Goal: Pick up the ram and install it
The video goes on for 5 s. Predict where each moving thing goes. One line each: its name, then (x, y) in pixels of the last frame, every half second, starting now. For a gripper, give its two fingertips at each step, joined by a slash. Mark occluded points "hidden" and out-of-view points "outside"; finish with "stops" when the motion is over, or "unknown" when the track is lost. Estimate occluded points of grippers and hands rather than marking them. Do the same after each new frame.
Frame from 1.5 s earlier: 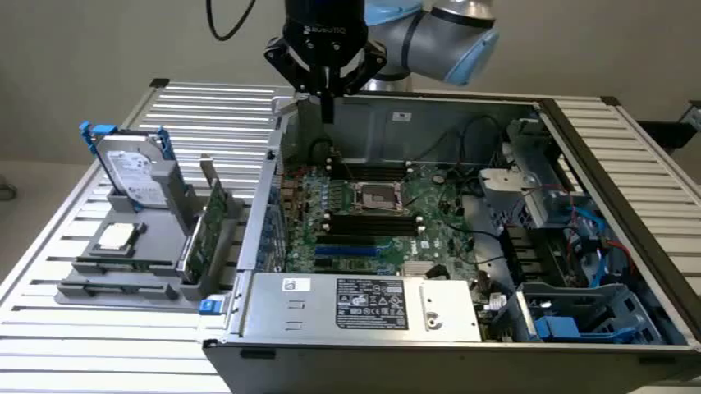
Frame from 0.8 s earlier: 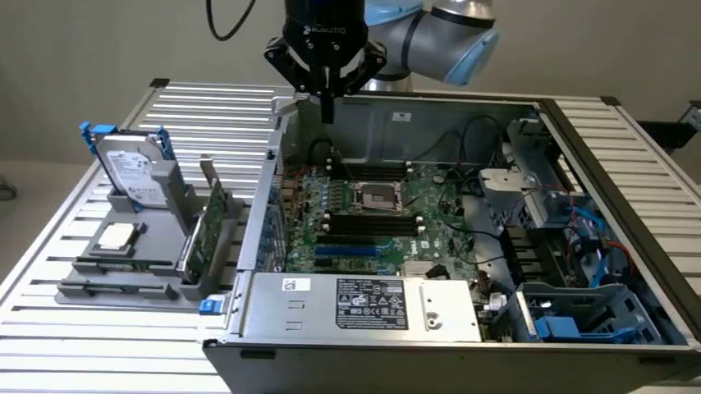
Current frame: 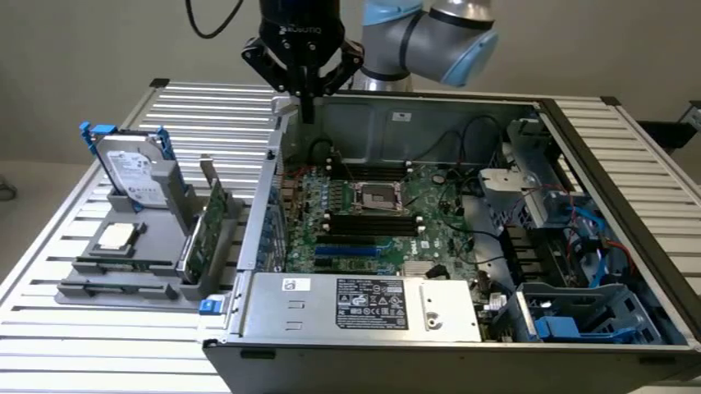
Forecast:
gripper: (308, 120)/(308, 120) (289, 119)/(289, 119) (269, 119)/(268, 119) (250, 119)/(249, 119) (230, 118)/(230, 118) (211, 119)/(211, 119) (192, 120)/(191, 120) (176, 124)/(175, 124) (165, 127)/(165, 127) (154, 131)/(153, 131) (142, 133)/(141, 133)

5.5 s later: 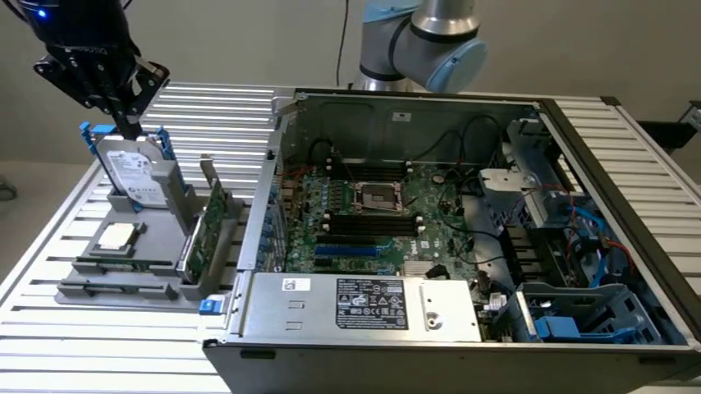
gripper: (129, 136)/(129, 136) (128, 137)/(127, 137) (126, 140)/(125, 140) (119, 149)/(118, 149) (111, 160)/(110, 160) (107, 166)/(106, 166) (104, 170)/(104, 169) (105, 171)/(104, 171) (106, 173)/(105, 173) (91, 176)/(91, 176) (85, 177)/(85, 177)

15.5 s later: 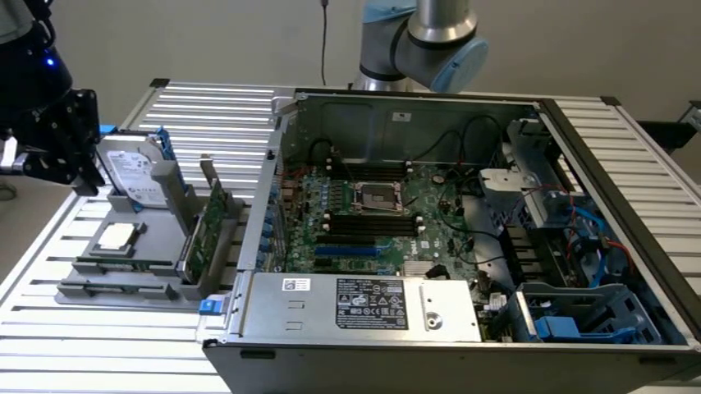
gripper: (88, 189)/(85, 193) (91, 186)/(83, 199) (92, 195)/(84, 209) (91, 207)/(82, 221) (90, 218)/(82, 233) (90, 229)/(82, 244) (91, 238)/(83, 253) (93, 246)/(85, 261) (94, 254)/(86, 270) (95, 264)/(87, 280) (101, 269)/(94, 285)

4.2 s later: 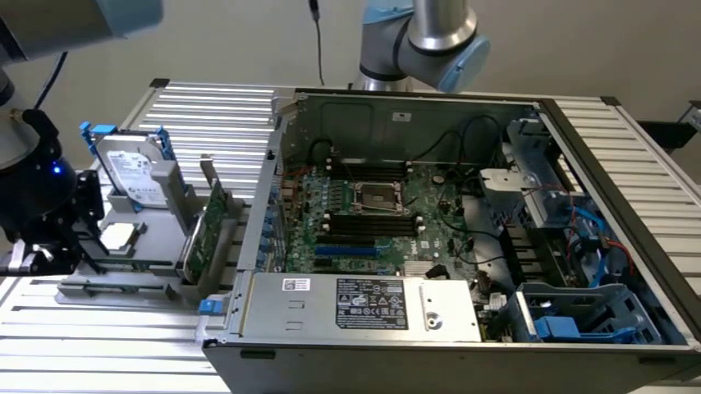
gripper: (94, 259)/(86, 274) (97, 266)/(89, 282) (104, 270)/(97, 286) (109, 274)/(102, 290) (113, 278)/(106, 293) (117, 279)/(110, 294) (122, 279)/(116, 294) (125, 281)/(119, 296) (125, 280)/(119, 295) (119, 280)/(112, 295) (120, 282)/(114, 296)

